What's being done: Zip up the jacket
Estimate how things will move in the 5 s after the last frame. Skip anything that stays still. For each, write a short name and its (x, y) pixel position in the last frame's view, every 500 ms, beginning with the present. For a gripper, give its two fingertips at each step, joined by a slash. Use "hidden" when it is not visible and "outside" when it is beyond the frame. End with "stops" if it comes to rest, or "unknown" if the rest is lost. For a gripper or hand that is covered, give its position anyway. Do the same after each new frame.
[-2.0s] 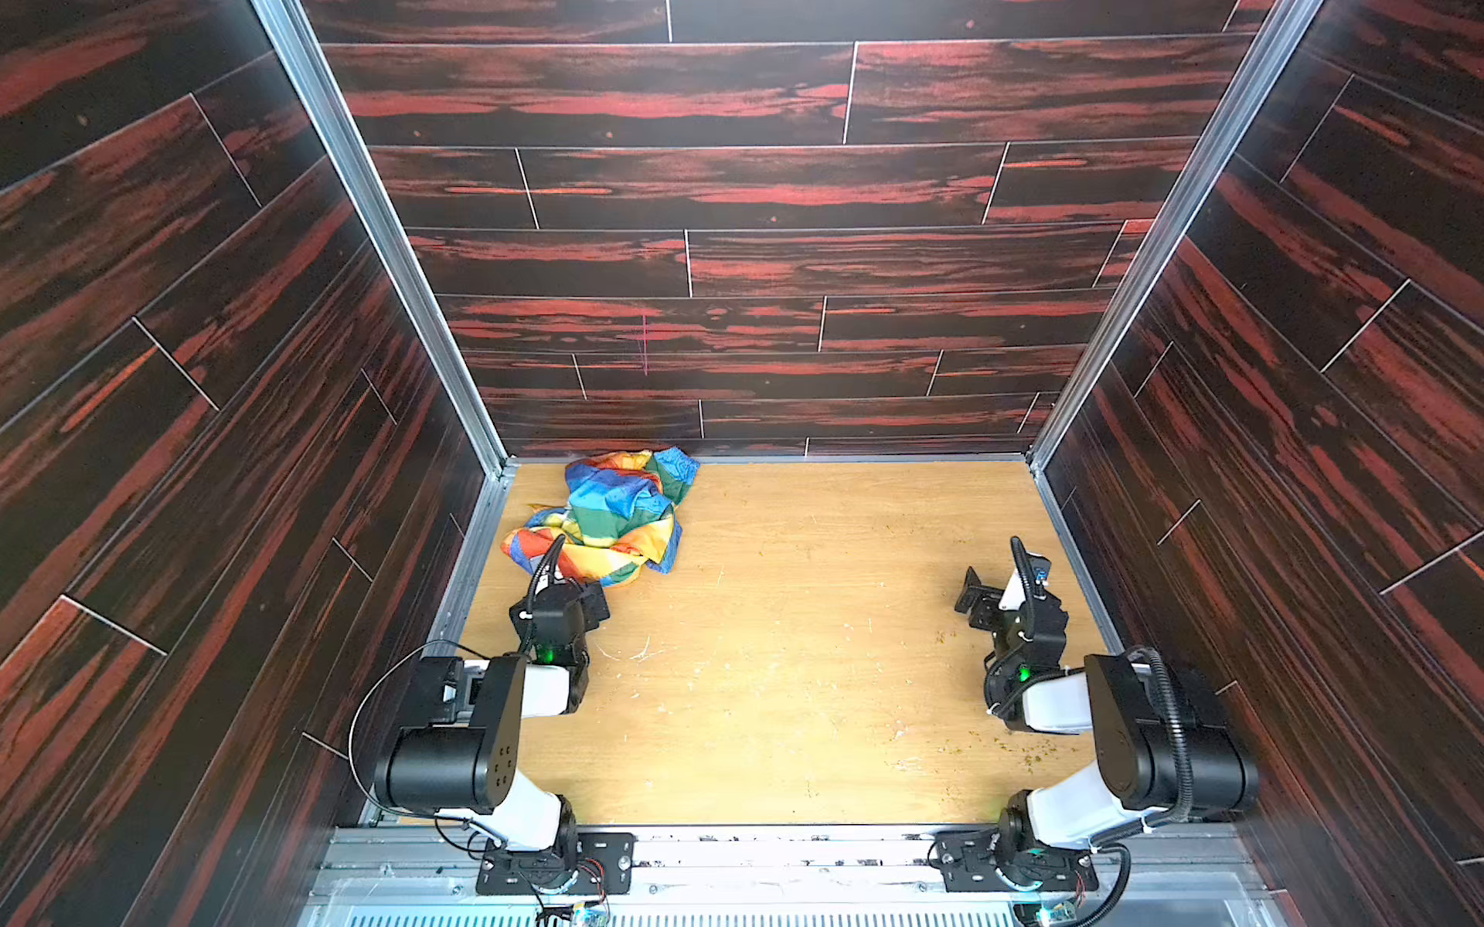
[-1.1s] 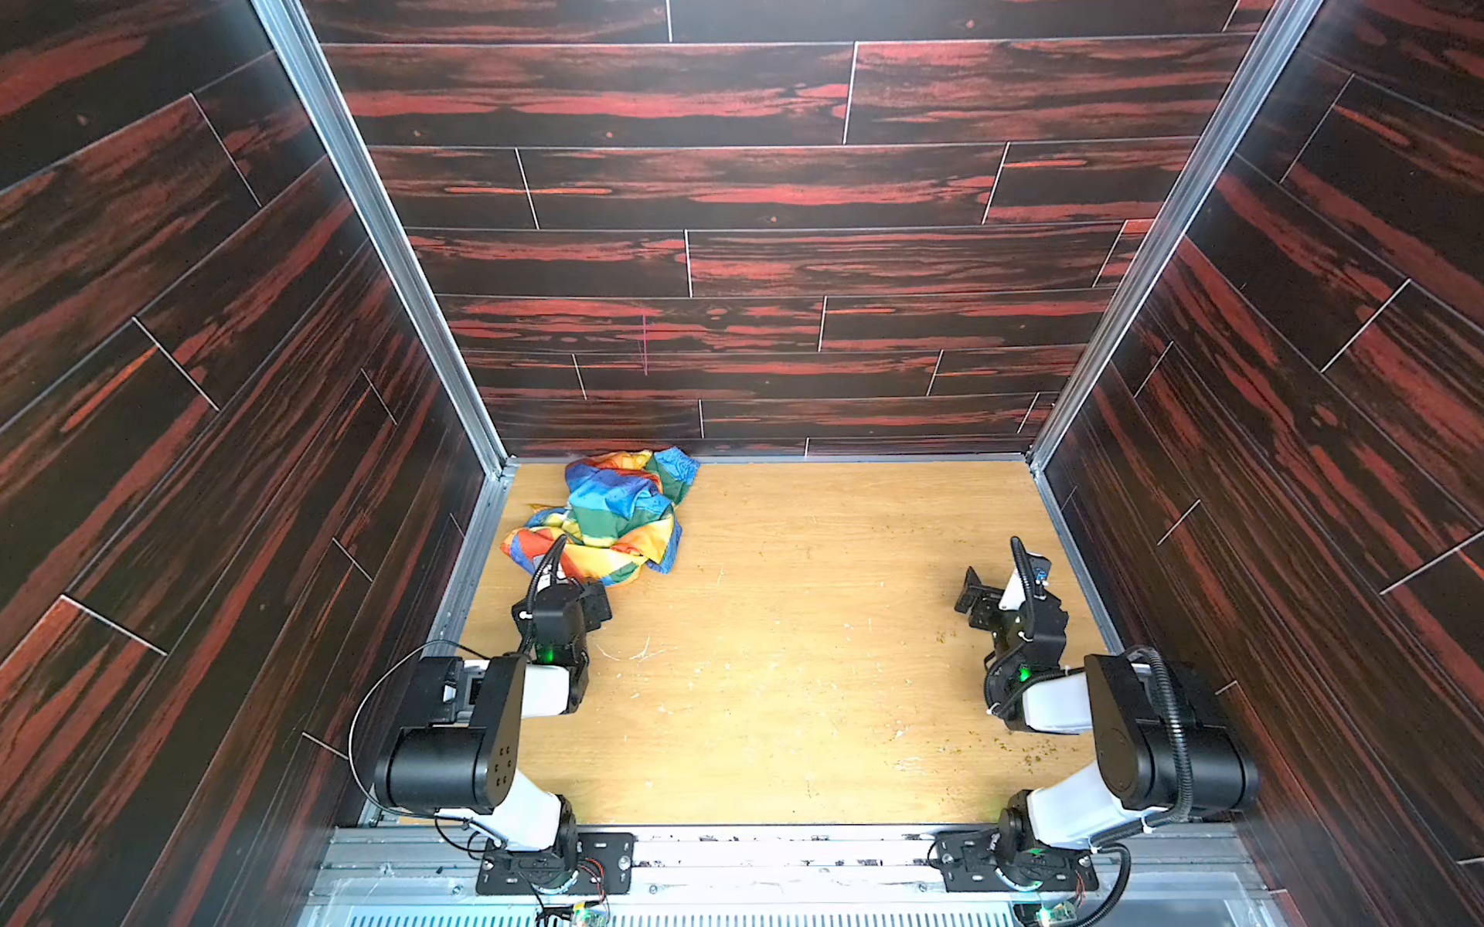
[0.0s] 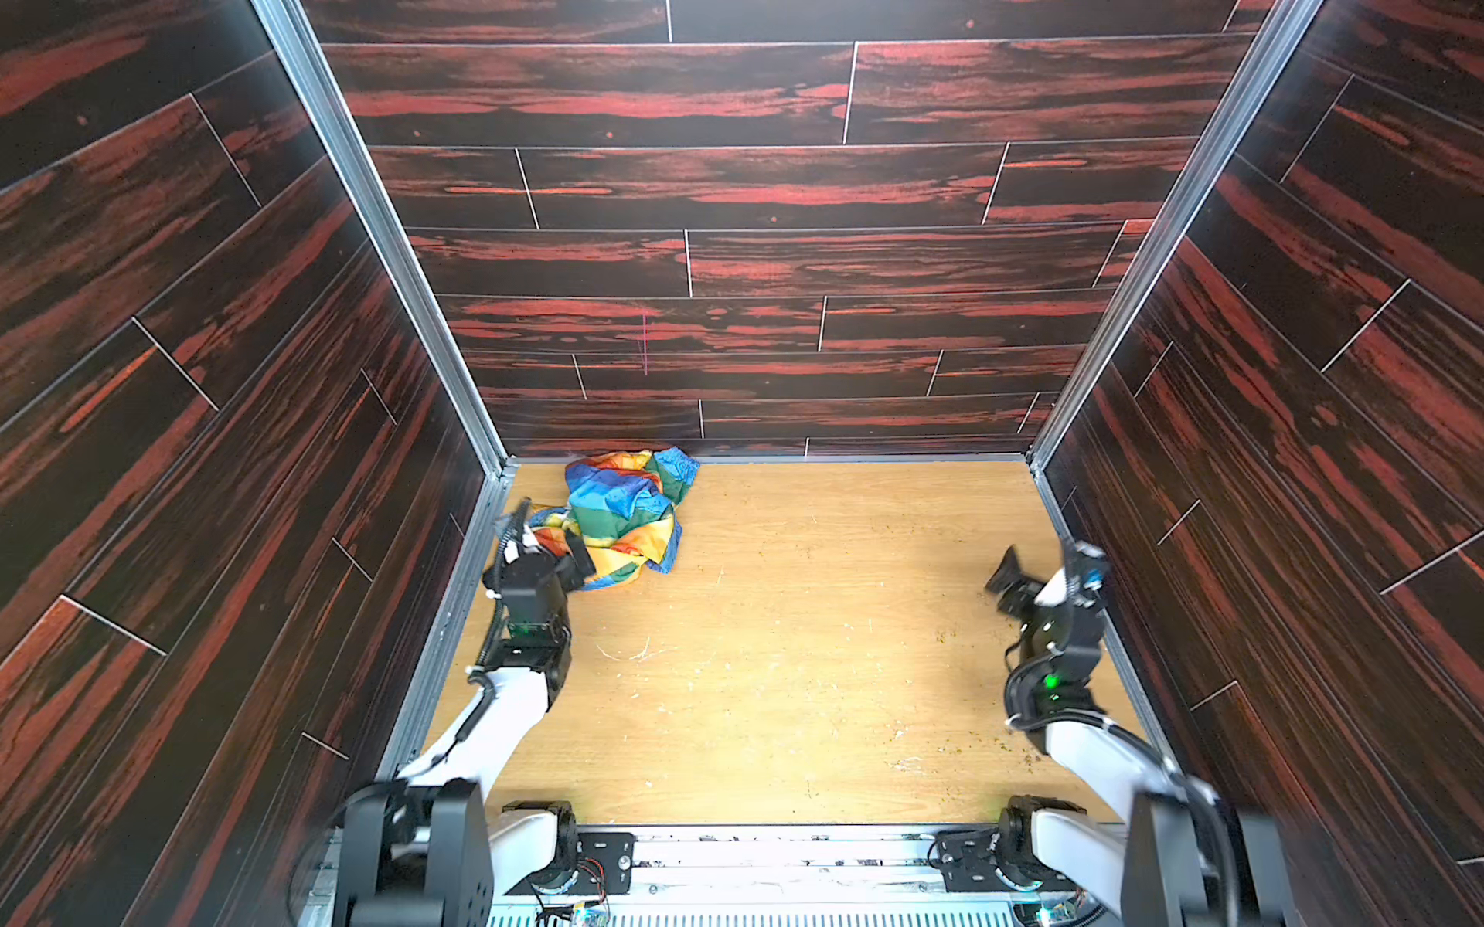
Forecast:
rainbow striped jacket: (608, 519) (608, 519) (608, 519) (616, 520) (656, 523) (763, 524) (782, 518) (775, 561) stops
robot's left gripper: (508, 555)/(567, 533) (501, 502)/(555, 470) (541, 504)/(593, 485) (588, 501)/(616, 496) (642, 440)/(645, 439) (761, 388)/(763, 387) (777, 380)/(779, 379) (721, 444)/(753, 437) (642, 549)/(699, 536) (618, 657)/(667, 627) (661, 614)/(663, 613)
robot's right gripper: (1010, 549)/(1070, 572) (1001, 537)/(1033, 557) (895, 583)/(930, 601) (842, 596)/(878, 609) (823, 555)/(858, 571) (811, 472)/(840, 488) (825, 484)/(826, 484) (894, 493)/(894, 493) (843, 531)/(877, 540) (776, 630)/(815, 623) (734, 643)/(773, 625)

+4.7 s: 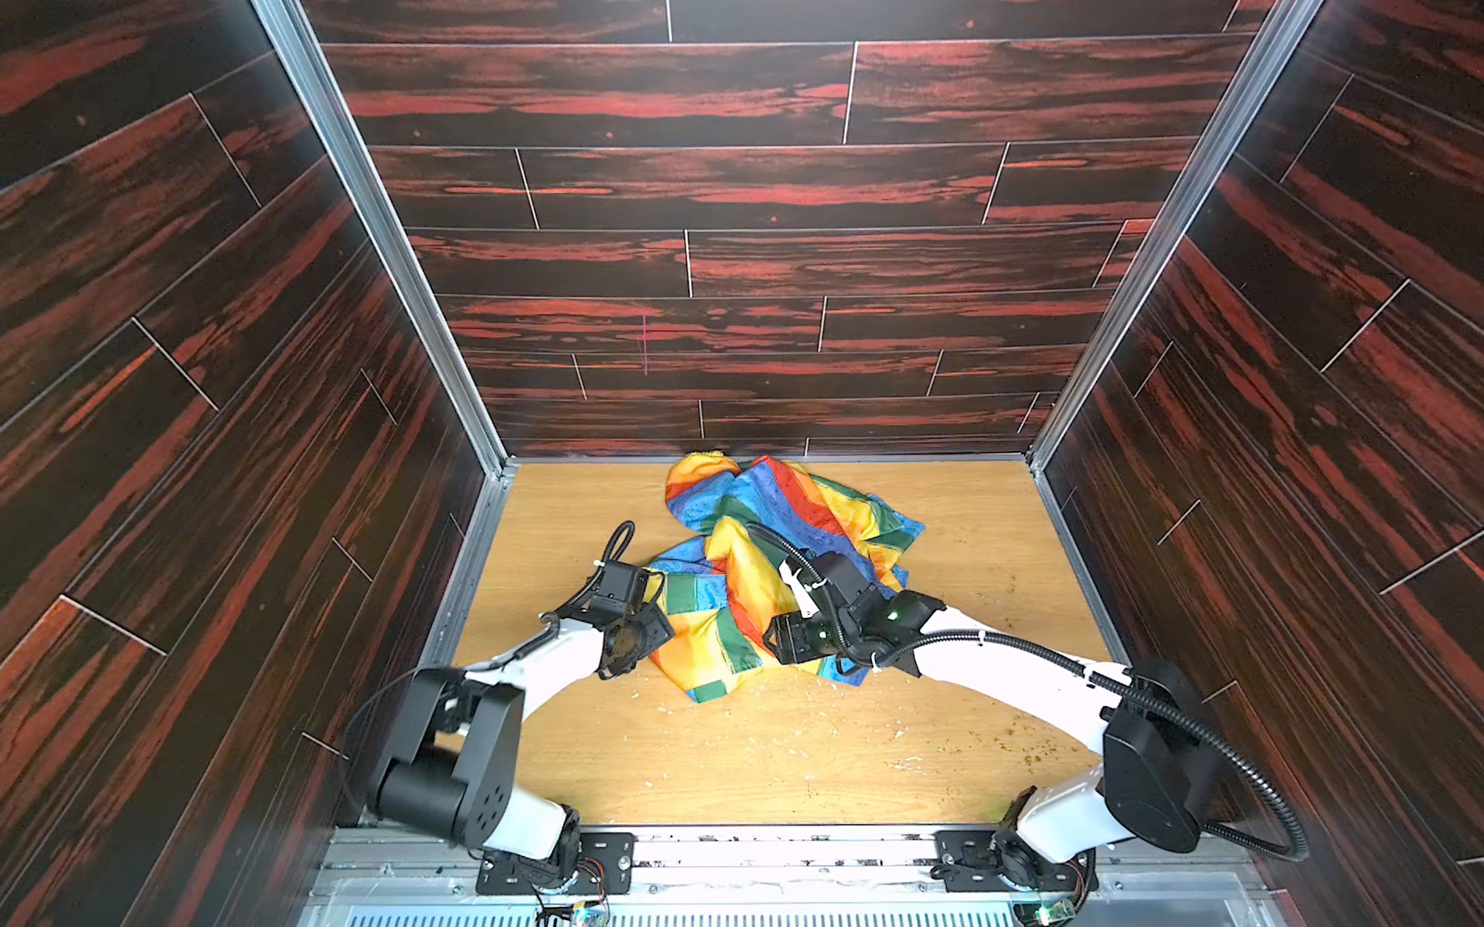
rainbow striped jacket: (772, 570) (776, 563) (779, 556) (785, 522) (790, 502) (795, 528) (811, 498) (827, 467) (836, 499) (811, 518) (807, 553)
robot's left gripper: (633, 652)/(666, 629) (672, 562)/(673, 561) (685, 552)/(686, 550) (640, 499)/(672, 472) (665, 542)/(711, 543) (726, 519)/(763, 538) (754, 465)/(756, 466) (718, 363)/(719, 364) (727, 284)/(729, 286) (753, 333)/(756, 334) (664, 406)/(714, 400)
robot's right gripper: (765, 640)/(798, 632) (709, 629)/(756, 605) (677, 599)/(722, 579) (742, 482)/(743, 482) (816, 357)/(817, 357) (810, 410)/(811, 409) (875, 379)/(876, 378) (947, 326)/(948, 326) (1005, 271)/(1006, 270) (878, 348)/(879, 348) (889, 415)/(927, 429)

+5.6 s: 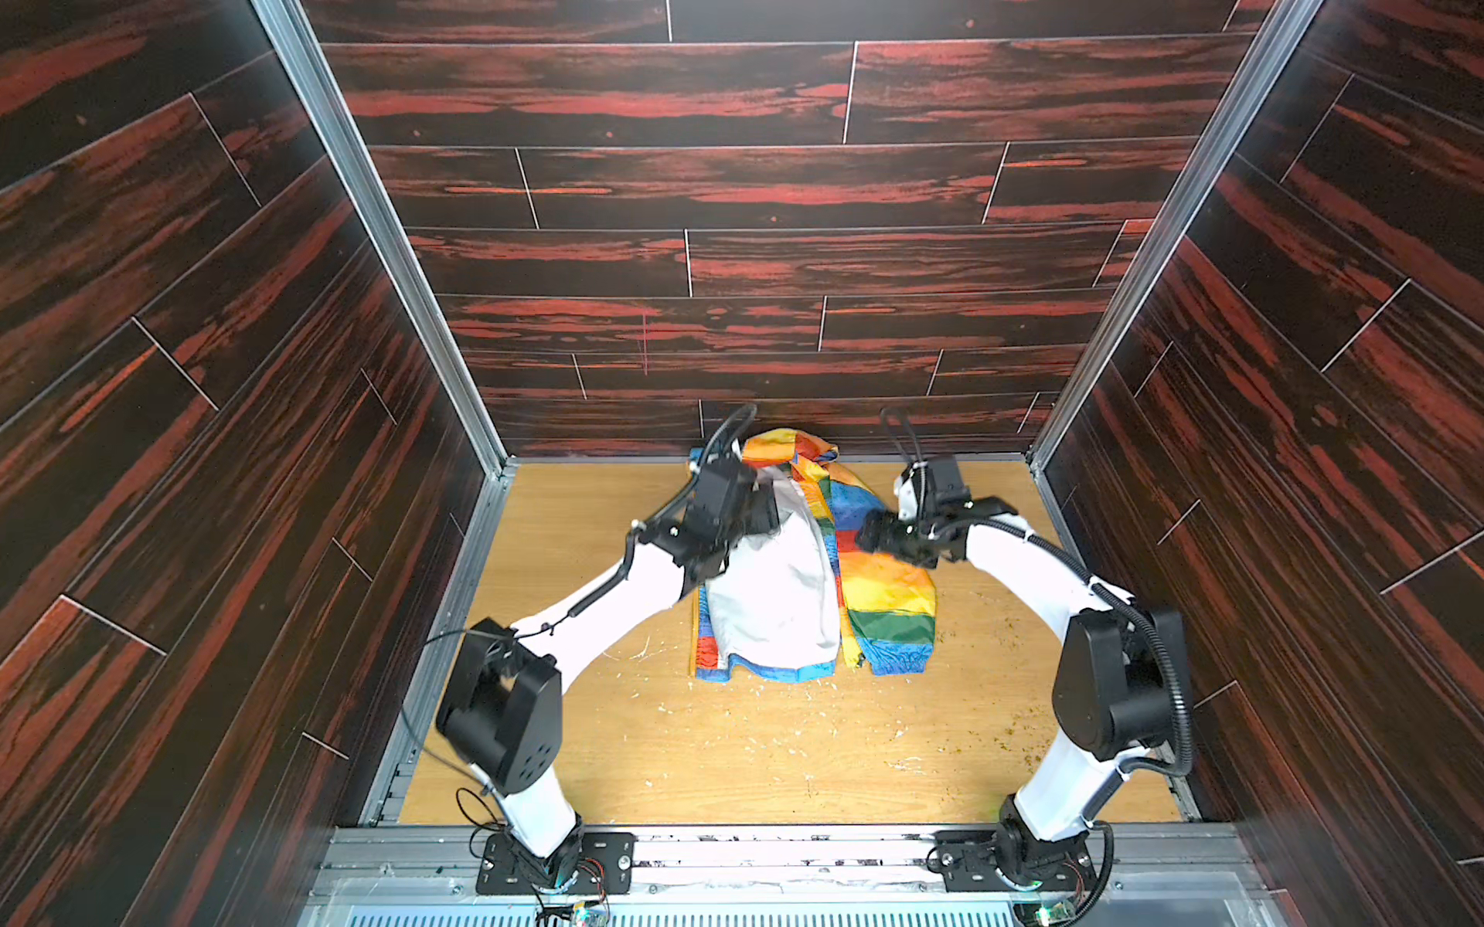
rainbow striped jacket: (807, 561) (807, 561) (807, 561) (789, 570) (780, 574) (784, 573) (792, 574) stops
robot's left gripper: (729, 496)/(770, 491) (808, 602)/(828, 600) (789, 626)/(791, 625) (745, 637)/(747, 636) (710, 652)/(714, 651) (722, 621)/(739, 616) (802, 631)/(821, 629) (804, 643)/(823, 643) (845, 648)/(847, 648) (851, 638)/(853, 637) (856, 630)/(858, 630)
robot's right gripper: (857, 538)/(897, 549) (844, 601)/(876, 607) (881, 613)/(882, 614) (832, 624)/(872, 626) (824, 653)/(839, 651) (861, 616)/(861, 616) (963, 610)/(980, 622) (924, 604)/(957, 627) (874, 655)/(895, 671) (850, 680)/(868, 710) (832, 661)/(840, 692)

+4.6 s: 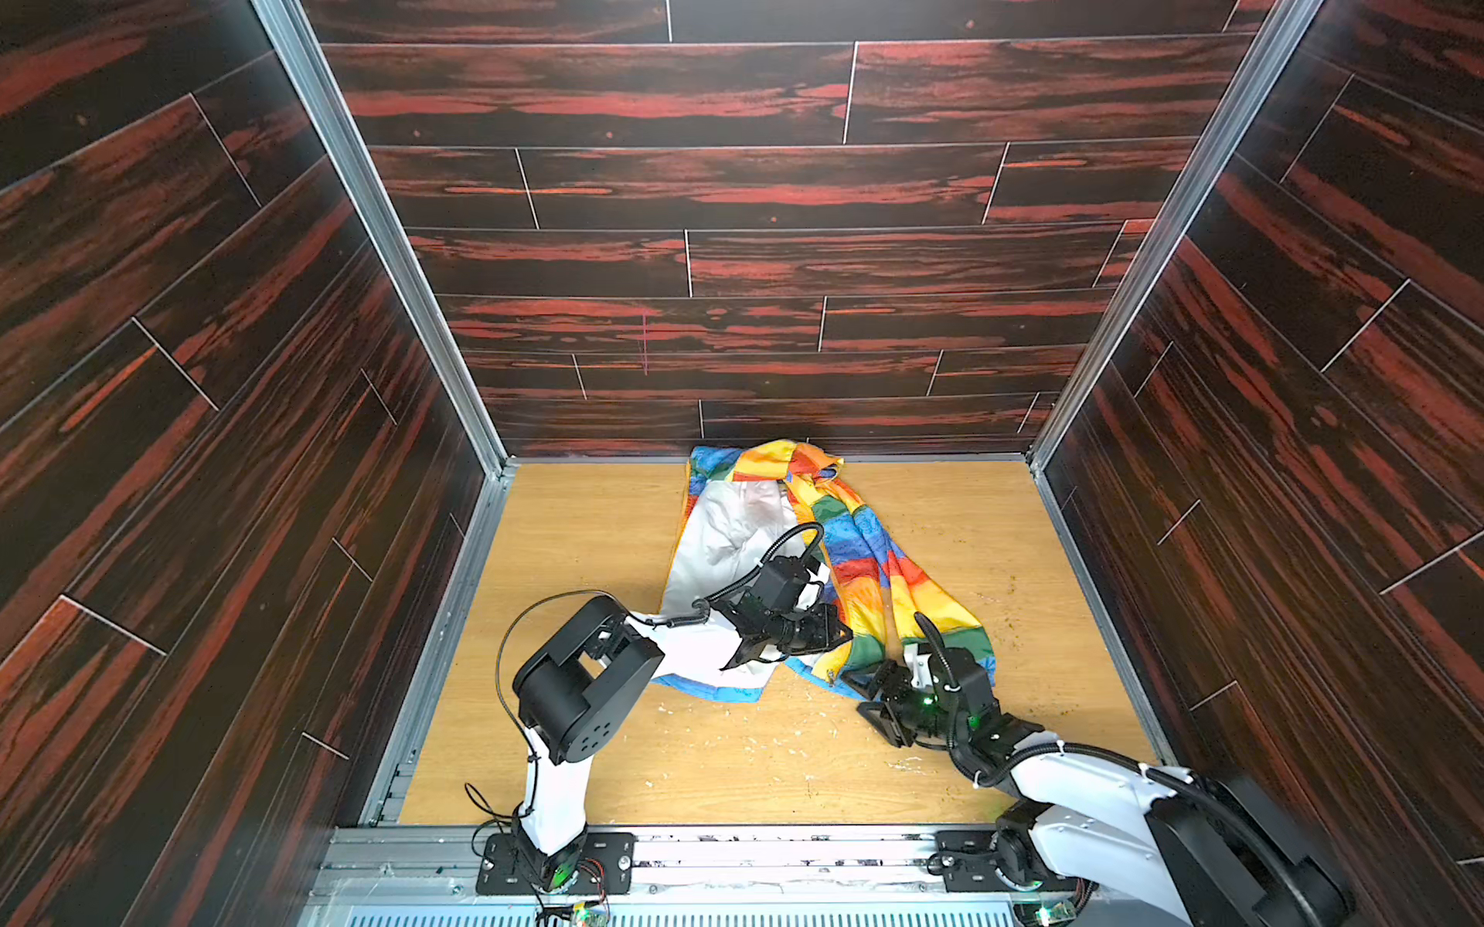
robot's left gripper: (851, 636)/(853, 636) (859, 625)/(861, 624) (841, 617)/(843, 616) (828, 625)/(842, 613) (846, 616)/(846, 615) (852, 610)/(853, 609) (858, 598)/(859, 597) (858, 594)/(859, 593) (861, 588)/(862, 587) (874, 593)/(875, 592) (883, 589)/(884, 587)
robot's right gripper: (843, 677)/(858, 707) (831, 659)/(837, 688) (848, 654)/(849, 662) (850, 652)/(850, 653) (853, 649)/(853, 650) (851, 615)/(872, 638) (875, 626)/(890, 642) (827, 631)/(832, 651) (854, 605)/(853, 624) (912, 578)/(909, 589) (889, 615)/(892, 629)

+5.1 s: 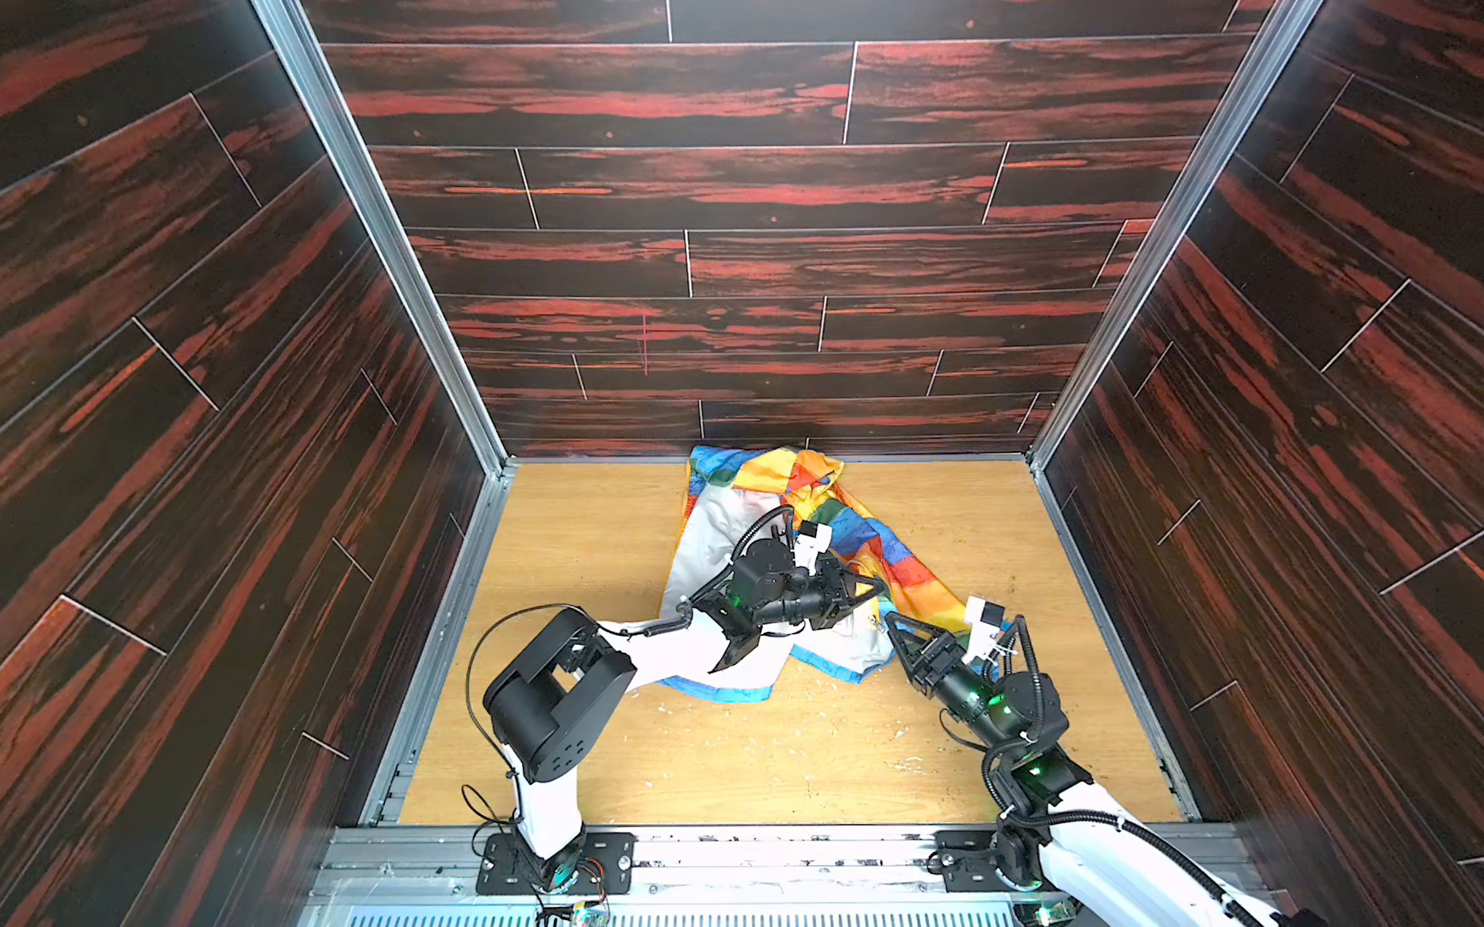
robot's left gripper: (883, 588)/(884, 587) (895, 584)/(896, 583) (904, 584)/(904, 583) (904, 585)/(904, 584) (904, 584)/(905, 583) (904, 585)/(904, 584) (903, 586)/(904, 585) (902, 588)/(903, 587) (895, 594)/(901, 585) (747, 594)/(778, 581) (613, 685)/(640, 659)
robot's right gripper: (886, 616)/(889, 630) (881, 608)/(879, 619) (894, 609)/(890, 615) (893, 609)/(891, 613) (895, 611)/(893, 613) (893, 614)/(892, 616) (891, 614)/(890, 616) (891, 614)/(890, 616) (889, 616)/(889, 616) (880, 620)/(880, 620) (849, 636)/(850, 636)

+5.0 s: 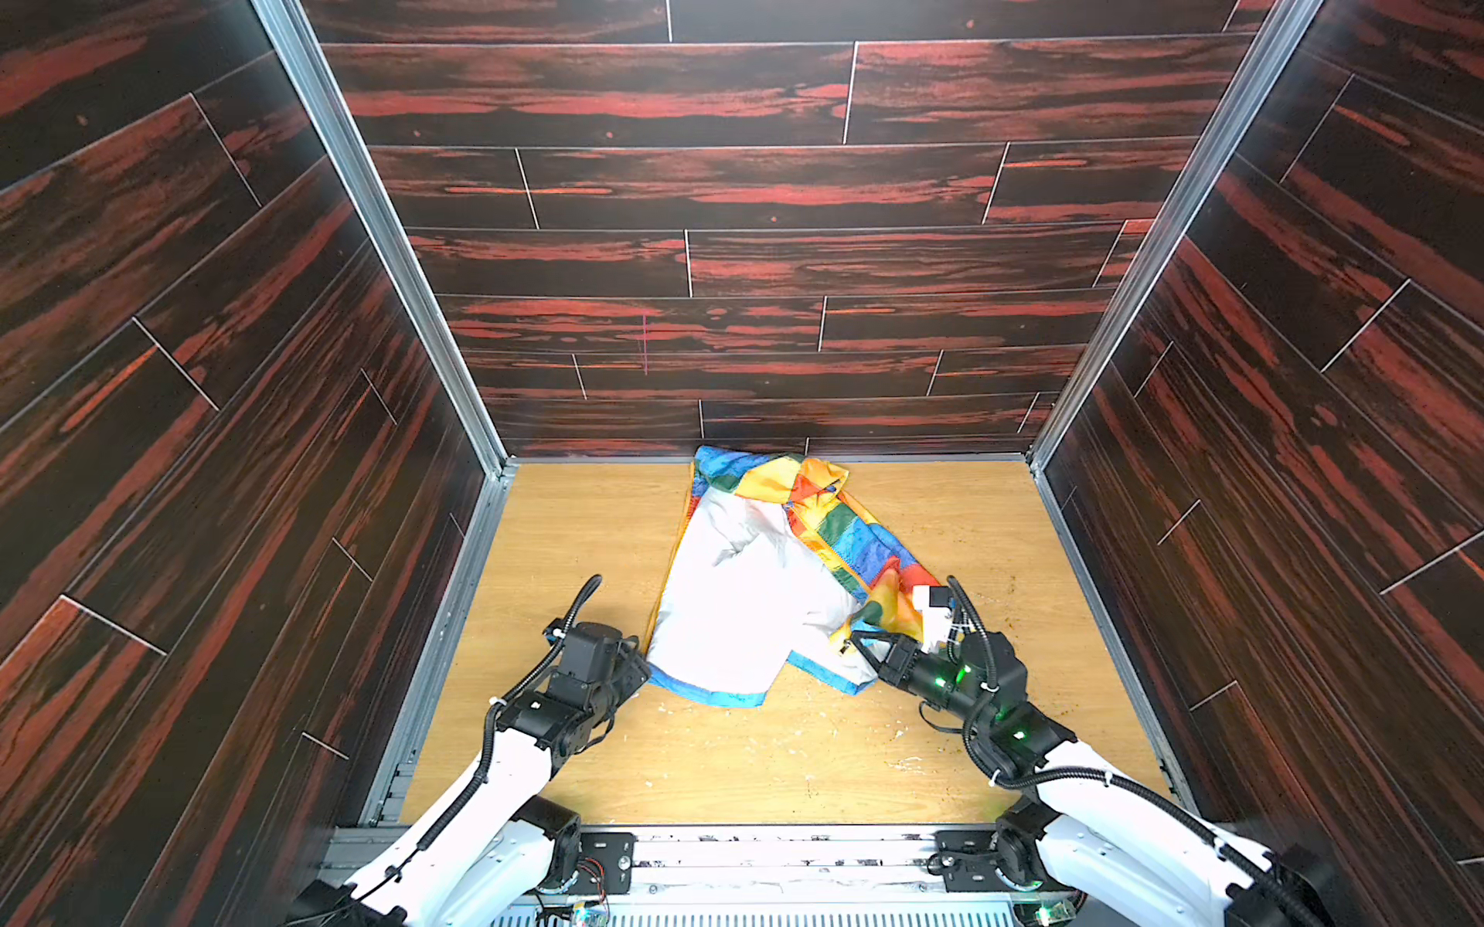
robot's left gripper: (614, 683)/(642, 657) (632, 681)/(647, 659) (647, 674)/(648, 672) (636, 627)/(638, 626) (755, 614)/(757, 614) (782, 670)/(784, 670) (721, 674)/(723, 674) (747, 676)/(768, 676) (734, 677)/(764, 665) (735, 682)/(759, 651) (756, 675)/(775, 642)

